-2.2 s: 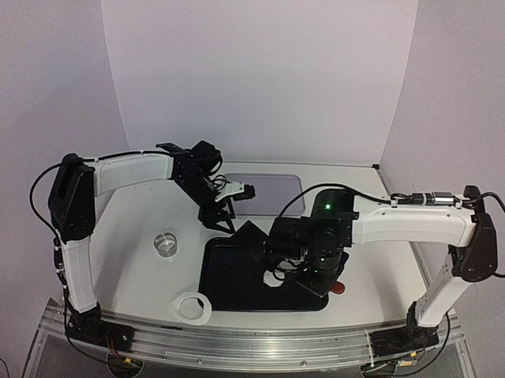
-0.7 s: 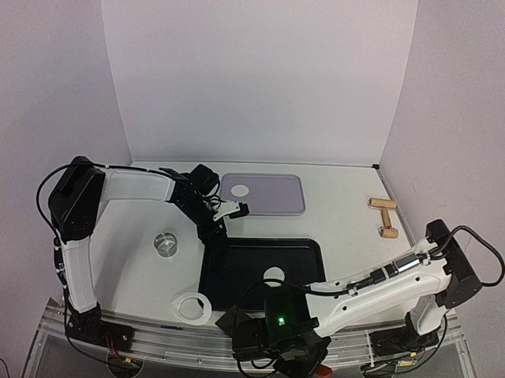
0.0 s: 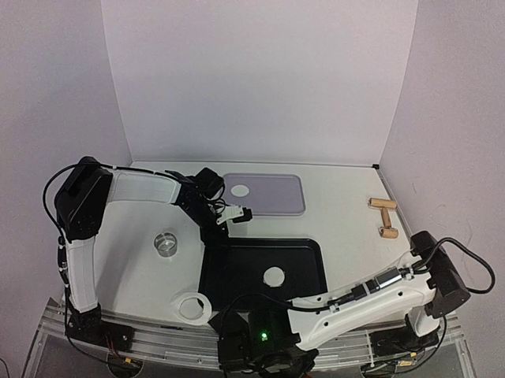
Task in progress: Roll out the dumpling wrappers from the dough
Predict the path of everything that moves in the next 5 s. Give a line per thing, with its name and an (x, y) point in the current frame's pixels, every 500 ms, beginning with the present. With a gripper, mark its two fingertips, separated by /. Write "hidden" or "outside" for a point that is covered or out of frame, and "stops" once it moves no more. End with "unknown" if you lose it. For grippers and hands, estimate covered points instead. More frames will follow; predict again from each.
round white dough wrapper: (274, 276) (274, 276) (274, 276) (274, 276) (274, 276) (274, 276) (274, 276) (274, 276) (274, 276) (270, 277) (261, 280)
metal spatula with wooden handle: (251, 348) (259, 347) (250, 344) (256, 324) (267, 248) (288, 217) (312, 238) (322, 252) (325, 257) (323, 262) (317, 269)
robot's left gripper: (226, 234)/(229, 250) (222, 225)/(226, 241) (180, 266)/(179, 280) (177, 276)/(177, 290) (178, 273)/(179, 287) (186, 257)/(188, 270) (194, 239)/(198, 253) (230, 226)/(233, 240) (238, 238)/(239, 251) (241, 242)/(242, 246) (242, 243)/(243, 246)
robot's right gripper: outside/(302, 373) outside/(303, 376) outside/(295, 373) (285, 365)/(292, 360) (294, 286)/(300, 280) (308, 224)/(312, 217) (361, 241)/(361, 233) (369, 255)/(369, 248) (371, 260)/(370, 253) (369, 264)/(368, 257) (363, 267)/(361, 261)

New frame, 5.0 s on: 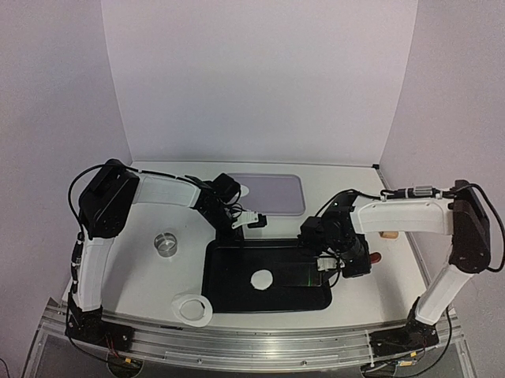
round white dough wrapper: (261, 280) (253, 277) (247, 281) (233, 285) (241, 271) (271, 239) (281, 188) (279, 185) (277, 191) (276, 195) (275, 195)
metal spatula with wooden handle: (317, 269) (305, 267) (296, 274) (279, 282) (282, 276) (312, 250) (315, 201) (311, 193) (308, 191) (306, 188) (305, 180)
robot's right gripper: (363, 267)/(361, 261) (344, 258)/(343, 252) (336, 272)/(334, 266) (320, 280)/(319, 274) (333, 279)/(333, 273) (357, 261)/(358, 255) (353, 214)/(354, 209) (341, 185)/(342, 180) (341, 191)/(341, 185) (341, 189)/(340, 183) (341, 177)/(340, 172)

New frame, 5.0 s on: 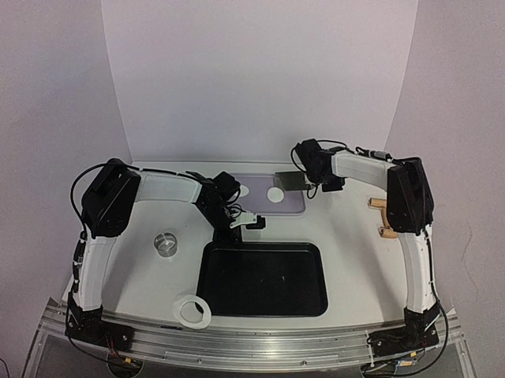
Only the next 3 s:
metal spatula with wooden handle: (305, 180) (314, 169) (334, 171) (355, 212) (353, 220) stops
robot's left gripper: (240, 246)/(240, 247) (240, 246)/(240, 247) (240, 243)/(240, 247) (241, 239)/(241, 247) (235, 202)/(238, 214) (138, 164)/(151, 168) (89, 203)/(114, 196)
robot's right gripper: (341, 177)/(340, 172) (349, 170)/(348, 164) (363, 192)/(366, 188) (363, 237)/(368, 236) (354, 242)/(369, 240) (350, 196)/(375, 195) (379, 210)/(406, 211)

